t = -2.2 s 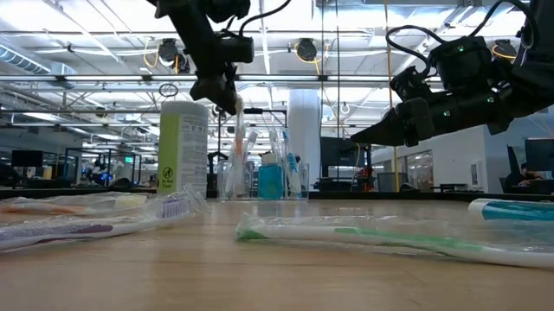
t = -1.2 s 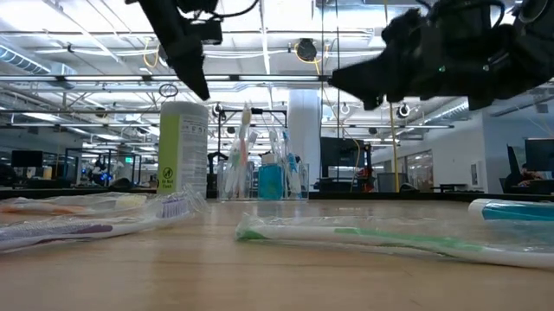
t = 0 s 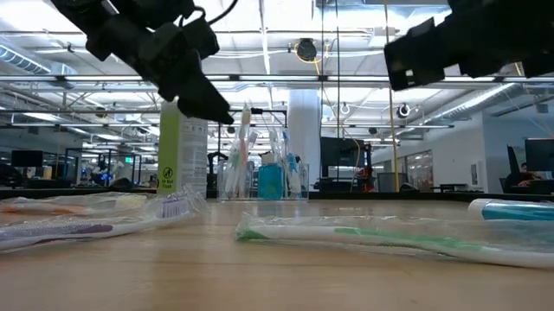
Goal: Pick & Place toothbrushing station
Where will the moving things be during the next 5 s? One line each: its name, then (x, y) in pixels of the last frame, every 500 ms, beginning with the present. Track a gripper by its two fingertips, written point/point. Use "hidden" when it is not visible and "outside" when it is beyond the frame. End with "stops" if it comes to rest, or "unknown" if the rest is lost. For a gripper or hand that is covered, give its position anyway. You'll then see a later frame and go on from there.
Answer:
wrapped orange and white toothbrush: hidden hidden hidden hidden hidden (547, 194) (456, 134) (333, 78) (301, 100) (298, 142) (297, 157)
robot's left gripper: (233, 121)/(227, 108) (233, 114)/(226, 97) (233, 113)/(226, 97) (234, 113)/(226, 97) (233, 114)/(225, 97) (233, 114)/(225, 97) (234, 113)/(225, 98) (234, 113)/(225, 98) (233, 115)/(226, 101) stops
robot's right gripper: (432, 33)/(396, 51) (405, 132)/(388, 141) (524, 136)/(517, 159) outside outside outside (397, 108)/(395, 111) (339, 26)/(339, 27) (291, 80)/(292, 81) (290, 128)/(291, 128) (291, 126)/(294, 128)

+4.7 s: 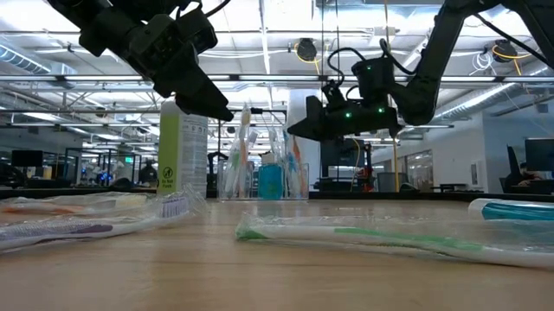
small blue mouthwash bottle: (518, 211) (518, 211) (518, 211) (518, 211) (518, 211) (520, 211) (520, 212) (512, 213) (504, 213) (493, 212) (454, 210)
robot's right gripper: (291, 132)/(292, 132) (295, 119)/(300, 122) (362, 133)/(367, 139) (443, 142)/(447, 155) (480, 173)/(493, 190) (482, 197)/(498, 219) (492, 199)/(499, 226) (493, 146)/(454, 160) (490, 138)/(444, 155) (512, 223)/(438, 216) (404, 186)/(377, 177)

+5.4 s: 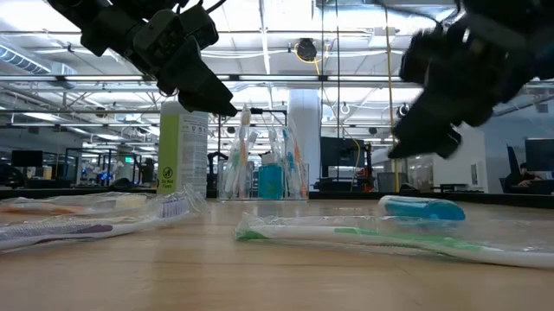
small blue mouthwash bottle: (422, 208) (422, 208) (422, 208) (433, 209) (448, 210) (448, 210) (448, 210) (427, 204) (406, 198) (353, 173) (340, 164)
robot's left gripper: (236, 112)/(229, 97) (236, 111)/(230, 96) (237, 111)/(230, 96) (237, 111)/(230, 96) (236, 111)/(230, 96) (237, 111)/(230, 96) (237, 110)/(230, 96) (238, 110)/(233, 99) (241, 106)/(236, 93) (260, 66)/(261, 40) (278, 87)/(284, 60)
robot's right gripper: (393, 134)/(389, 155) (389, 194)/(399, 212) (389, 200)/(396, 217) (389, 201)/(391, 208) (396, 185)/(390, 188) (439, 175)/(407, 178) (473, 211)/(417, 198) (479, 224)/(428, 212) (441, 214)/(422, 207) (367, 168)/(358, 156) (353, 157)/(345, 145)

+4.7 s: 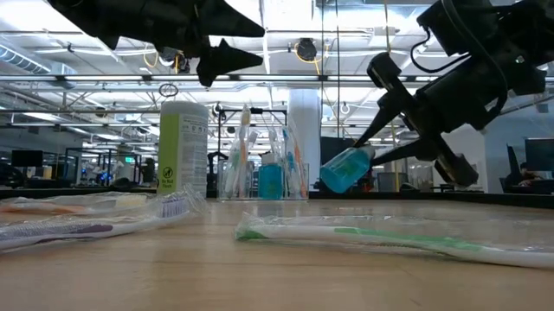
small blue mouthwash bottle: (347, 168) (336, 162) (334, 159) (333, 157) (332, 158) (323, 151) (304, 129) (285, 108) (273, 114) (264, 125) (257, 128)
robot's left gripper: (262, 60)/(262, 32) (304, 108)/(313, 80) (332, 151)/(347, 127) (340, 159)/(354, 139) (342, 156)/(349, 146) (340, 158)/(346, 149) (318, 127)/(323, 119) (292, 84)/(296, 79) (283, 108)/(288, 103) (264, 118)/(271, 115) (260, 114)/(267, 112)
robot's right gripper: (363, 165)/(354, 151) (351, 158)/(343, 145) (348, 154)/(341, 141) (348, 152)/(340, 140) (348, 153)/(340, 140) (351, 154)/(342, 137) (353, 154)/(350, 141) (354, 161)/(355, 154) stops

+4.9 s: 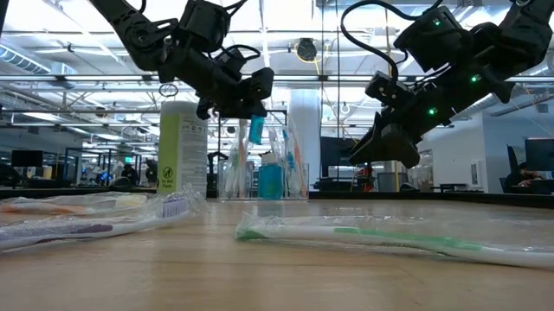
small blue mouthwash bottle: (257, 126) (258, 136) (255, 143) (257, 142) (258, 146) (259, 156) (260, 168) (261, 177) stops
robot's left gripper: (261, 115)/(268, 113) (262, 123)/(270, 121) (256, 134)/(264, 133) (260, 130)/(268, 127) (257, 136)/(265, 134) (258, 137)/(267, 135) (259, 137)/(269, 136) (259, 130)/(270, 129) (258, 95)/(266, 92) (189, 130)/(186, 125) (156, 142)/(147, 135)
robot's right gripper: (352, 161)/(353, 154) (351, 160)/(353, 153) (349, 157)/(351, 150) (349, 157)/(351, 150) (349, 157)/(351, 150) (349, 157)/(351, 150) (348, 158)/(351, 152) (331, 139)/(334, 136) (328, 135)/(332, 137) (327, 135)/(331, 138) (329, 139)/(333, 142)

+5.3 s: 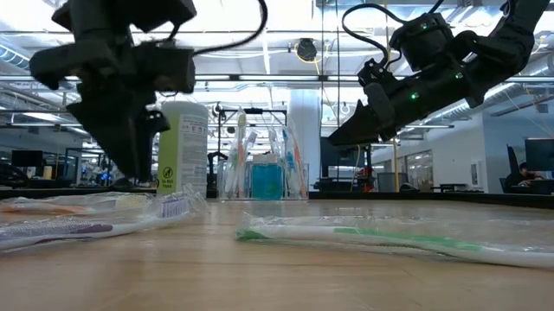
wrapped orange and white toothbrush: (69, 206) (69, 206) (78, 205) (138, 181) (199, 158) (234, 148) (230, 156) stops
robot's left gripper: (144, 178)/(131, 174) (126, 222)/(99, 221) (143, 215)/(137, 214) (243, 119)/(244, 120) (261, 70)/(261, 70) (240, 112)/(240, 112) (235, 135)/(240, 134) (231, 132)/(241, 130) (231, 82)/(239, 74) (237, 68)/(241, 56) (237, 77)/(240, 65)
robot's right gripper: (330, 141)/(333, 143) (331, 144)/(334, 146) (331, 144)/(335, 146) (334, 148)/(337, 150) (335, 150)/(338, 152) (334, 150)/(338, 151) (335, 150)/(338, 152) (335, 150)/(338, 152) (335, 151)/(338, 152) (327, 134)/(330, 137) (361, 68)/(343, 89)

